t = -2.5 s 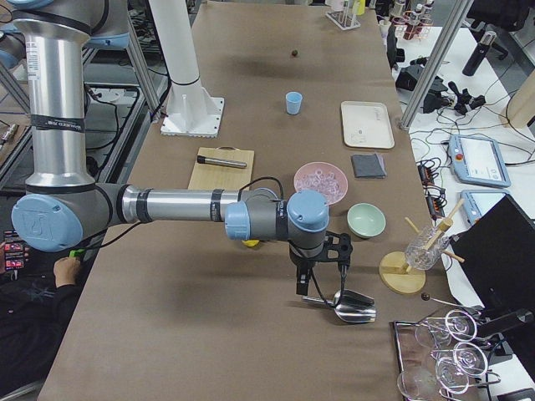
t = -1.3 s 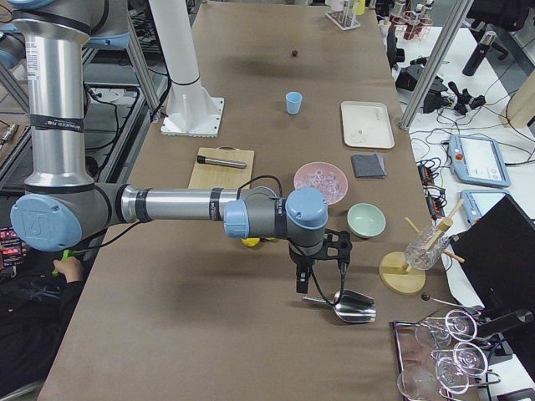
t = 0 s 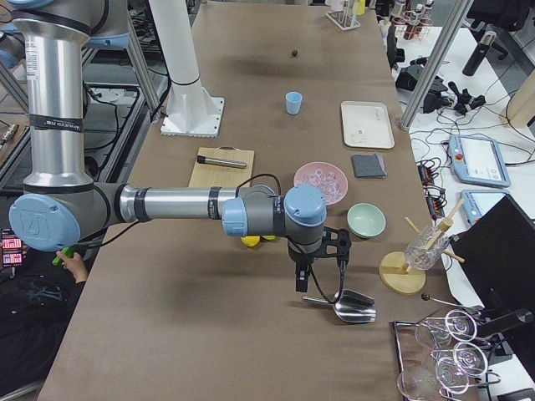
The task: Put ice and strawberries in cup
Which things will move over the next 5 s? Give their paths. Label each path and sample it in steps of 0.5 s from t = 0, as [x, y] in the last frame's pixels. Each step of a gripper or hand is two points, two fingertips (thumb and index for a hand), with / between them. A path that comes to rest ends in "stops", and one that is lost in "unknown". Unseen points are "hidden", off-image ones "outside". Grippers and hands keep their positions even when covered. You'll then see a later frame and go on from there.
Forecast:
robot gripper: [301, 292]/[302, 285] [300, 292]/[301, 285] [300, 292]/[300, 285] [306, 282]/[307, 276] [317, 251]/[318, 245] [320, 208]/[321, 203] [315, 194]/[315, 190] [311, 181]/[309, 177] [310, 176]/[307, 171] [312, 177]/[307, 172] [313, 182]/[308, 176]
human hand: [58, 252]/[74, 252] [57, 254]/[73, 253] [56, 256]/[72, 253] [56, 258]/[71, 253] [56, 258]/[71, 254] [55, 258]/[71, 254] [54, 260]/[71, 254] [54, 262]/[72, 255] stops

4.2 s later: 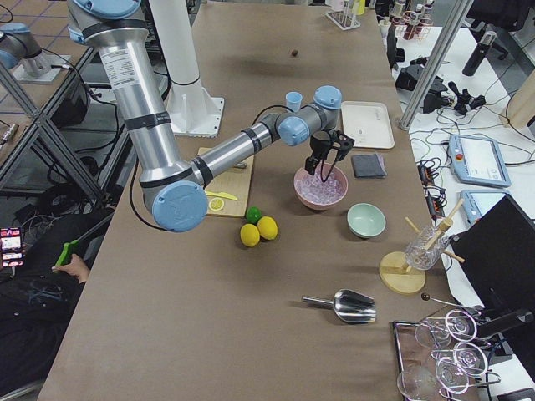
clear ice cube: [310, 186] [310, 186] [310, 186] [310, 186] [310, 186] [311, 184] [312, 182] [317, 159] [322, 131] hidden hidden
robot gripper: [311, 175]/[307, 170] [312, 179]/[307, 174] [313, 184]/[308, 178] [313, 187]/[308, 181] [313, 186]/[308, 181] [314, 184]/[309, 179] [315, 182]/[310, 177] [319, 159]/[315, 155] [324, 132]/[321, 128] [312, 113]/[311, 110] [298, 95]/[297, 92]
human hand: [53, 268]/[71, 256] [53, 266]/[71, 256] [53, 264]/[71, 256] [55, 259]/[72, 256] [57, 255]/[73, 256] [56, 257]/[73, 256] [55, 259]/[73, 255] [54, 262]/[72, 255] [53, 264]/[70, 255] stops

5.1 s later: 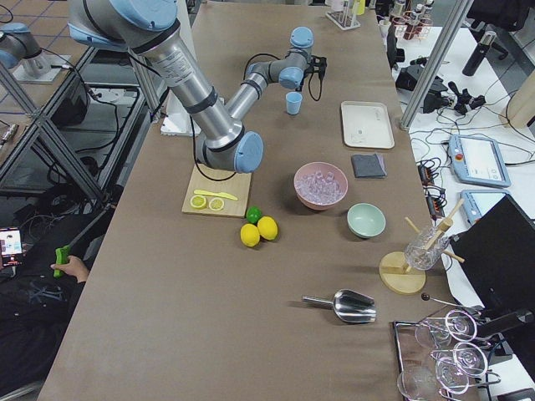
robot gripper: [297, 94]/[296, 90] [292, 93]/[292, 90] [298, 97]/[298, 94] [304, 101]/[304, 97] [321, 119]/[323, 116] [334, 139]/[339, 135] [335, 154]/[340, 151] [335, 169]/[342, 166] [331, 177]/[338, 175] [325, 180]/[333, 179] [321, 182]/[329, 181]

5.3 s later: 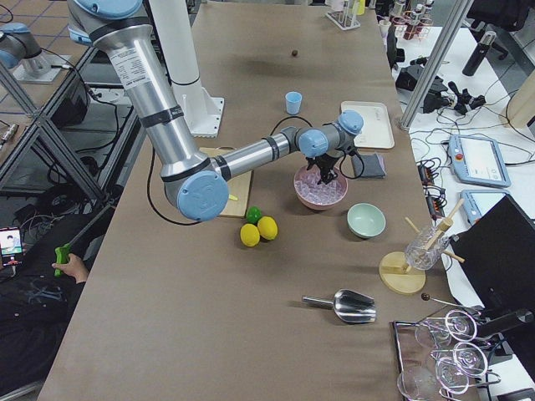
clear ice cube: [313, 181] [313, 181] [313, 181] [313, 181] [318, 176] [323, 171] [324, 148] [311, 128] [298, 108] [289, 94] hidden
robot gripper: [318, 184]/[326, 183] [316, 183]/[323, 184] [312, 180]/[319, 185] [307, 176]/[315, 186] [313, 172]/[320, 180] [321, 167]/[326, 174] [321, 145]/[326, 150] [310, 127]/[312, 129] [298, 108]/[298, 107] [289, 95]/[288, 92] [291, 97]/[290, 93]
human hand: [53, 265]/[69, 255] [53, 264]/[69, 255] [52, 265]/[69, 256] [51, 267]/[68, 256] [57, 264]/[72, 259] [63, 260]/[77, 261] stops

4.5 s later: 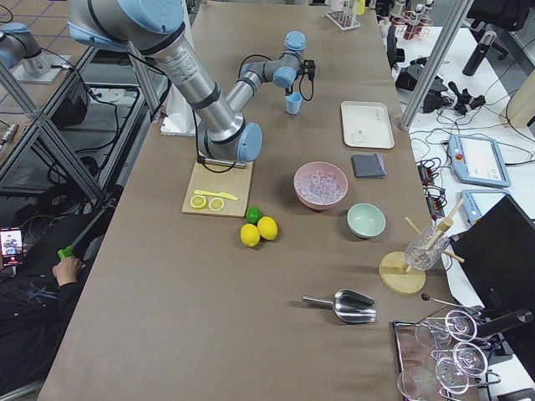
robot gripper: [289, 95]/[288, 92] [291, 97]/[290, 93] [292, 98]/[292, 94] [302, 102]/[302, 98] [314, 124]/[316, 120] [328, 155]/[332, 151] [336, 174]/[340, 170] [341, 188]/[344, 184] [338, 190]/[341, 186] [335, 192]/[340, 189] [334, 194]/[339, 191]

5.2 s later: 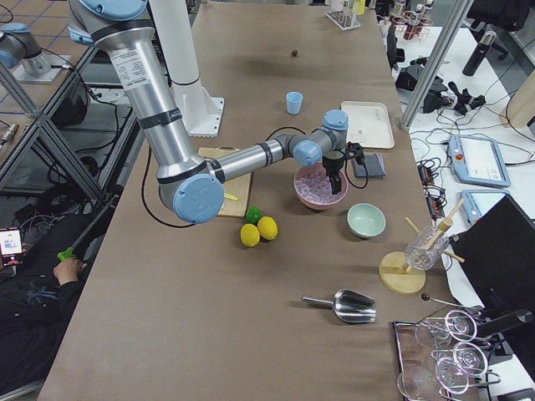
clear ice cube: [335, 192] [336, 189] [336, 185] [335, 176] [320, 143] [302, 112] [294, 98] hidden hidden hidden hidden
robot gripper: [334, 195]/[339, 191] [334, 191]/[339, 187] [334, 187]/[339, 184] [333, 178]/[337, 175] [319, 145]/[322, 142] [302, 114]/[304, 111] [294, 99]/[296, 96] stops

